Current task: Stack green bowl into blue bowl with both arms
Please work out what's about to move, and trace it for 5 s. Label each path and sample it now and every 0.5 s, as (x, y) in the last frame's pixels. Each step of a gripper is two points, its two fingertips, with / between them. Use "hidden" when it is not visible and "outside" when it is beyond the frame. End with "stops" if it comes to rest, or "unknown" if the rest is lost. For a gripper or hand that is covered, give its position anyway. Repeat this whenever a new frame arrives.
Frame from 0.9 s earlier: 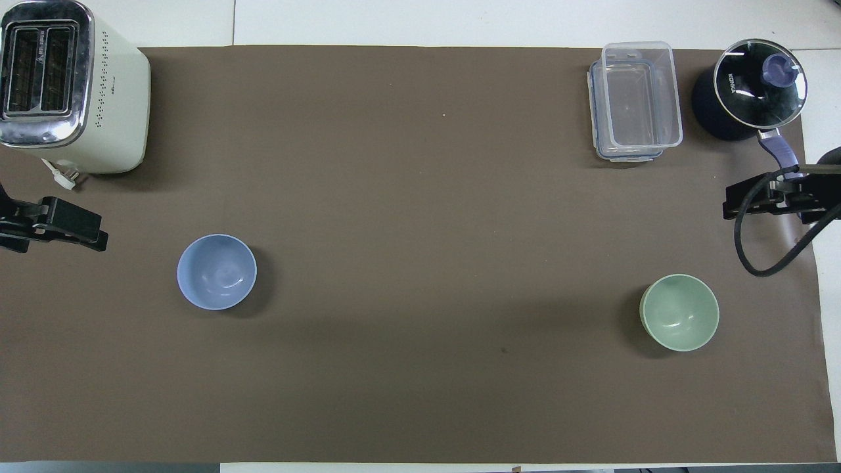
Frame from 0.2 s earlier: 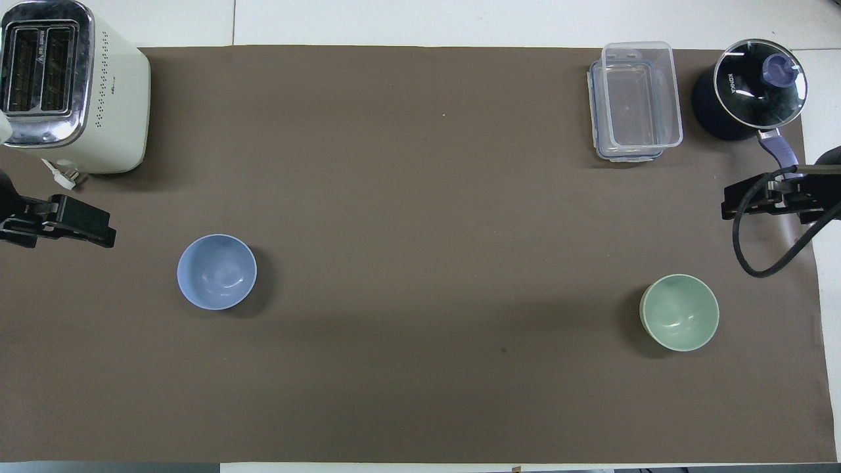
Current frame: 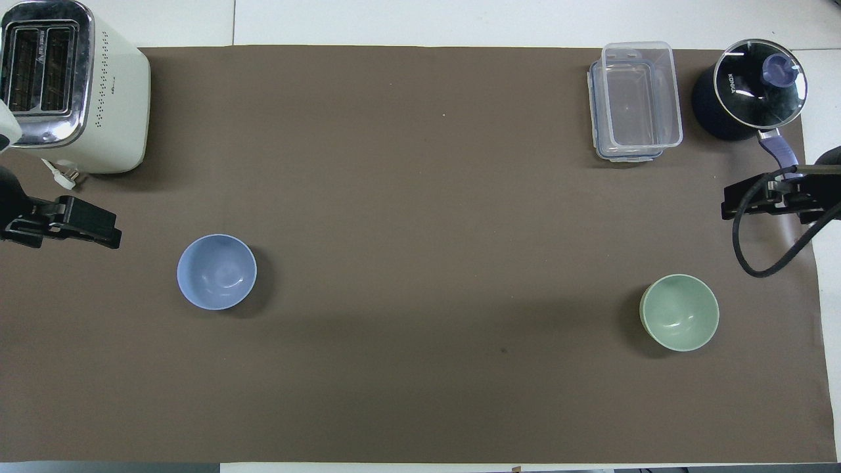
blue bowl: (217, 272) (217, 272) (217, 272) (217, 272) (226, 267) (280, 235) (360, 245) (404, 266) (410, 271) stops
green bowl: (679, 313) (679, 313) (679, 313) (679, 313) (679, 313) (679, 313) (677, 312) (670, 296) (621, 280) (542, 287) (464, 280)
robot's left gripper: (112, 238)/(38, 238) (159, 240)/(98, 241) (205, 269)/(156, 266) (208, 265)/(172, 261) (197, 260)/(185, 258) (211, 236)/(208, 237) (347, 255)/(345, 255) (368, 263)/(365, 263) (383, 266)/(369, 266) (326, 223)/(275, 231) (163, 214)/(107, 219)
robot's right gripper: (802, 214)/(728, 211) (801, 214)/(727, 211) (776, 227)/(708, 223) (751, 282)/(693, 279) (753, 296)/(701, 295) (737, 307)/(691, 307) (712, 311)/(702, 311) (712, 298)/(709, 298) (660, 279)/(657, 278) (583, 290)/(580, 290) (506, 281)/(504, 281)

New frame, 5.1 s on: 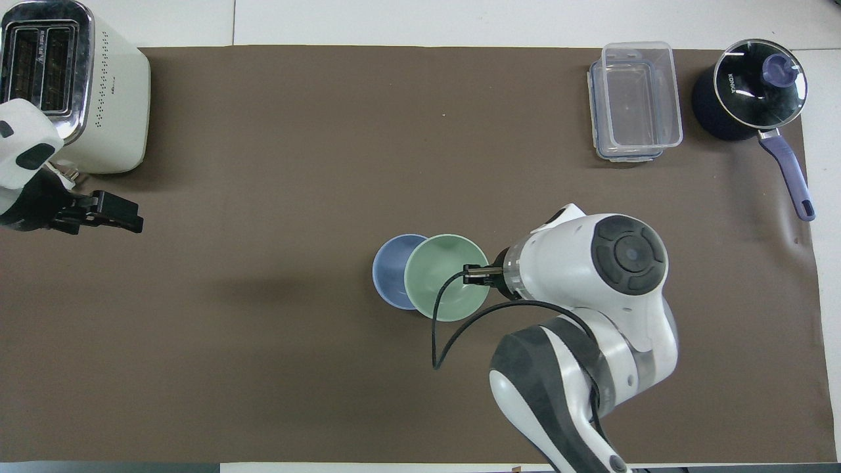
green bowl: (447, 277) (413, 271) stops
robot's left gripper: (134, 223)/(74, 226) (100, 236)/(31, 236) stops
robot's right gripper: (485, 278)/(483, 278) (450, 274)/(448, 274) (443, 280)/(441, 280) (448, 279)/(445, 279) (447, 275)/(445, 275) (446, 273)/(444, 273) (453, 271)/(438, 270) (532, 244)/(481, 240) (672, 206)/(617, 206) (755, 189)/(689, 190) (796, 190)/(721, 191)

